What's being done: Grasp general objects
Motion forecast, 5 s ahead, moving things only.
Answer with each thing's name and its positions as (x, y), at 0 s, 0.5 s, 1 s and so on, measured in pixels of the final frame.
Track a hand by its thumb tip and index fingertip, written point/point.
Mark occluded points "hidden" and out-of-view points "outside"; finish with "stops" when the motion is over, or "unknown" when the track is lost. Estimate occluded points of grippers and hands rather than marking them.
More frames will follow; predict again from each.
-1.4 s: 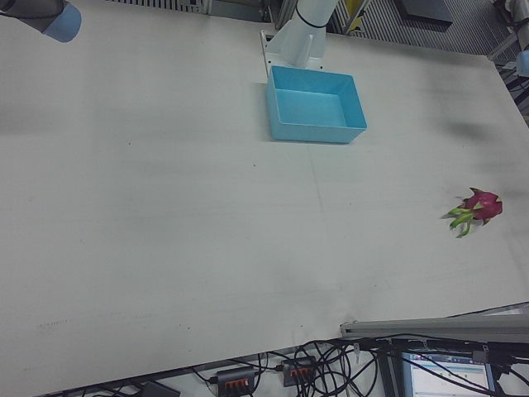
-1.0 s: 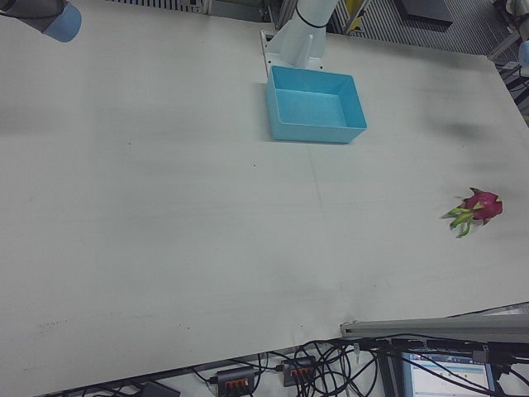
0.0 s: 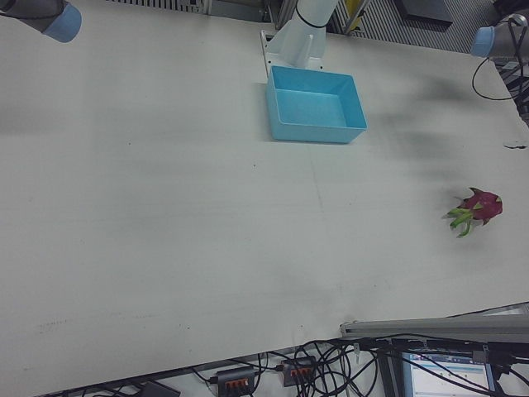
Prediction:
five-fingered robot hand: (503, 144)/(527, 180) (484, 154)/(516, 192) (465, 163)/(502, 204) (461, 174)/(499, 214) (465, 186)/(503, 224) (465, 188)/(502, 226) (462, 186)/(499, 223) (459, 184)/(496, 220) (454, 183)/(495, 219) (455, 185)/(497, 220) (459, 187)/(500, 222)

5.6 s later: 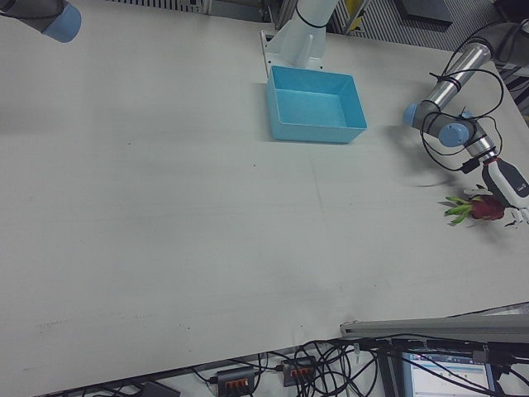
dragon fruit: (481, 207) (482, 207) (483, 207) (484, 207) (489, 206) (494, 205) (504, 201) (511, 197) (508, 193) (509, 166) (497, 136)
five-fingered robot hand: (464, 191)/(505, 226) (463, 190)/(501, 224) (462, 189)/(498, 222) (461, 188)/(495, 221) (464, 189)/(499, 220) (466, 190)/(502, 219) (476, 184)/(514, 215) (489, 178)/(520, 212) (499, 173)/(507, 212) (509, 149)/(506, 182) (500, 121)/(490, 149)

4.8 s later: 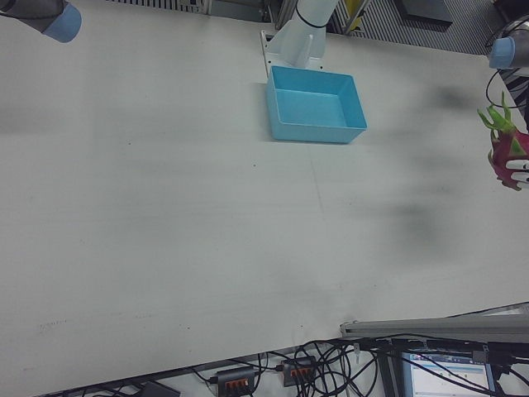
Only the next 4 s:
dragon fruit: (510, 151) (476, 114) (443, 78) (408, 41) (365, 7) (358, 3) (355, 2) (343, 41) (329, 93)
five-fingered robot hand: (514, 135)/(506, 165) (479, 99)/(466, 125) (444, 64)/(426, 86) (408, 30)/(386, 46) (367, 2)/(348, 3) (360, 0)/(341, 0) (356, 0)/(337, 0) (360, 0)/(338, 2) (365, 0)/(340, 5)

